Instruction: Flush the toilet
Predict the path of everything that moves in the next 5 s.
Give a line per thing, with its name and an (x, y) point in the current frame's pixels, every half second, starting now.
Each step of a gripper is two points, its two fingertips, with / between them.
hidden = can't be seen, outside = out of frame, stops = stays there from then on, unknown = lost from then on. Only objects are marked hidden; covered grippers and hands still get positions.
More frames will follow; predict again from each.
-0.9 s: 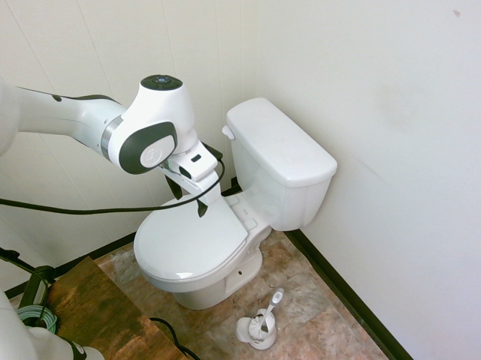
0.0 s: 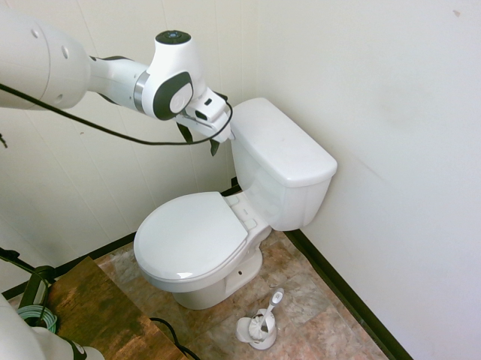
robot gripper: (191, 145)/(213, 156) (203, 134)/(223, 144) (214, 125)/(232, 133) (216, 121)/(230, 128) (220, 120)/(228, 123) (224, 122)/(226, 123) (223, 129)/(225, 130) (223, 134)/(225, 135) (224, 132)/(226, 132) (225, 126)/(227, 127) (222, 125)/(224, 126)

